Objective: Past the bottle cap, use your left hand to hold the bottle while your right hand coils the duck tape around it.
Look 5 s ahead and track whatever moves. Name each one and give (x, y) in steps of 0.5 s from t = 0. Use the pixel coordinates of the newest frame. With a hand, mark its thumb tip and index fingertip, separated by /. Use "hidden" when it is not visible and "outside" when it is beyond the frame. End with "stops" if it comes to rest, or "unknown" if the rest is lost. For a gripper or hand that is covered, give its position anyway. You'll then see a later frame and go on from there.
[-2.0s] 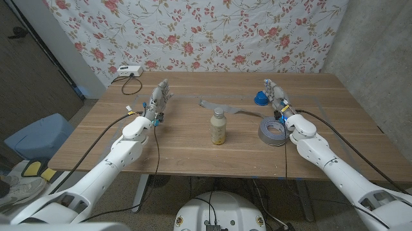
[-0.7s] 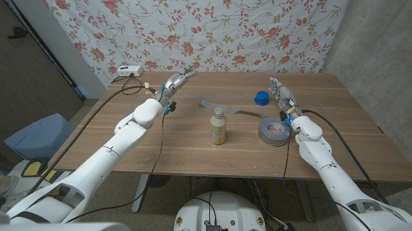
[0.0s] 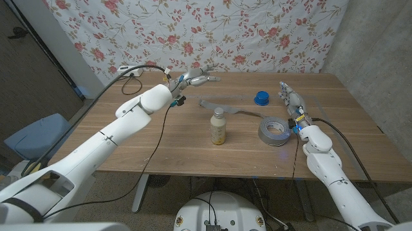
left robot hand: (220, 79)/(217, 65) (226, 86)/(226, 70) (230, 94)/(233, 78) (230, 104)/(236, 88) (230, 113)/(240, 98) (231, 120)/(242, 106) (232, 126)/(244, 113) (231, 133)/(243, 116) (230, 136)/(244, 116) (229, 132)/(245, 108) (227, 133)/(237, 115)
right robot hand: (279, 94)/(281, 83) (283, 97)/(286, 85) (287, 99)/(290, 87) (290, 101)/(293, 89) (292, 103)/(295, 90) (294, 103)/(298, 91) stops

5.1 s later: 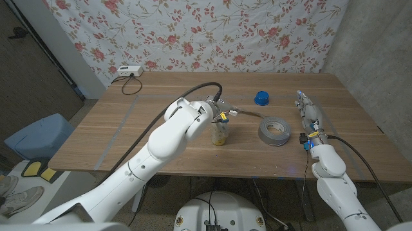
cream and yellow bottle: (219, 128) (217, 126) (215, 125) (215, 123) (216, 117) (210, 100) (202, 92) (198, 89) (196, 86) stops
left robot hand: (226, 133)/(235, 117) (223, 132)/(230, 118) (219, 130)/(226, 120) (219, 126)/(225, 115) (223, 118)/(223, 107) (213, 101)/(209, 89) (202, 92)/(198, 83) (197, 85)/(192, 80) (193, 81)/(190, 78) stops
right robot hand: (295, 103)/(299, 91) (296, 102)/(299, 91) (297, 102)/(300, 91) (297, 101)/(299, 90) (295, 101)/(295, 90) (285, 98)/(289, 94) (279, 104)/(286, 100) (279, 112)/(290, 107) (279, 119)/(291, 114) (277, 123)/(290, 119) (276, 126)/(290, 123)

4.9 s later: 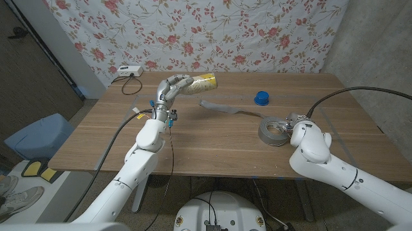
grey duct tape roll: (274, 132) (274, 132) (273, 132) (273, 133) (273, 133) (273, 126) (278, 103) (273, 88) (262, 73) (253, 58) (248, 44)
right robot hand: (276, 126)/(290, 122) (277, 128)/(290, 125) (278, 129)/(288, 128) (277, 130)/(287, 130) (278, 132)/(287, 130) (279, 124)/(288, 121) (285, 100)/(292, 94) (280, 87)/(288, 76) (269, 72)/(277, 59) (259, 56)/(266, 41) (253, 41)/(258, 25)

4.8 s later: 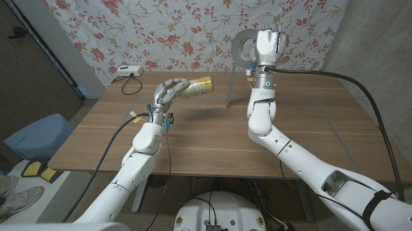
cream and yellow bottle: (192, 89) (196, 89) (202, 90) (207, 90) (211, 91) (214, 91) (211, 87) (207, 84) (203, 80) (205, 77) (208, 76)
grey duct tape roll: (250, 49) (245, 37) (241, 26) (237, 19) (235, 16) (233, 16) (239, 18) (251, 21) (264, 25) (264, 27) (259, 28)
left robot hand: (189, 83)/(186, 80) (194, 83)/(191, 80) (200, 84)/(197, 80) (204, 86)/(200, 82) (206, 88)/(202, 82) (209, 89)/(204, 82) (206, 87)/(202, 79) (205, 83)/(198, 76) (204, 77)/(194, 73) (205, 74)/(195, 71) (209, 72)/(199, 69)
right robot hand: (256, 46)/(261, 31) (250, 34)/(253, 17) (245, 23)/(245, 6) (240, 17)/(239, 1) (238, 14)/(236, 0) (236, 13)/(234, 0) (242, 16)/(242, 0) (254, 19)/(257, 1) (268, 22)/(273, 3) (268, 25)/(274, 5) (264, 26)/(268, 6)

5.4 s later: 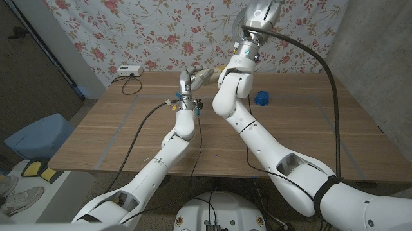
grey duct tape roll: (252, 27) (245, 26) (234, 18) (231, 13) (241, 14) (248, 16) (250, 18) (247, 17) (243, 16) (246, 17) (260, 26)
left robot hand: (212, 71)/(202, 68) (213, 70)/(207, 67) (212, 74)/(207, 70) (211, 77)/(203, 71) (208, 78)/(200, 71) (208, 77)/(200, 69) (211, 76)/(206, 69) (214, 77)/(209, 69) (216, 77)/(211, 70) (216, 76)/(210, 69) (216, 71)/(208, 64)
right robot hand: (256, 24)/(259, 4) (250, 23)/(250, 4) (240, 15)/(239, 0) (236, 11)/(237, 0) (245, 12)/(247, 0) (252, 13)/(254, 0) (253, 15)/(255, 0) (251, 15)/(253, 0) (248, 14)/(250, 0) (251, 15)/(254, 0) (266, 24)/(271, 5)

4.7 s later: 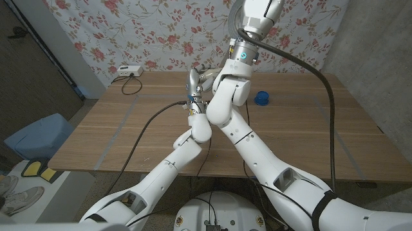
cream and yellow bottle: (217, 74) (216, 69) (213, 65) (215, 67) (222, 75) (233, 87) (236, 92) (234, 93) (224, 83) (216, 77) (213, 73)
grey duct tape roll: (250, 19) (270, 32) (283, 48) (284, 48) (279, 42) (266, 27) (260, 21) (257, 20) (261, 23) (268, 28) (274, 39)
left robot hand: (216, 75)/(209, 67) (217, 67)/(207, 62) (215, 63)/(204, 59) (217, 64)/(206, 61) (223, 69)/(215, 67) (231, 81)/(225, 75) (232, 90)/(227, 81) (230, 94)/(225, 82) (224, 83)/(217, 74) (220, 75)/(211, 70) (216, 71)/(206, 66)
right robot hand: (256, 17)/(259, 0) (275, 30)/(282, 9) (289, 46)/(298, 27) (289, 46)/(299, 26) (284, 39)/(292, 18) (272, 25)/(278, 5) (266, 20)/(273, 1) (264, 18)/(270, 0) (269, 22)/(277, 1) (278, 28)/(289, 7) (284, 41)/(299, 23)

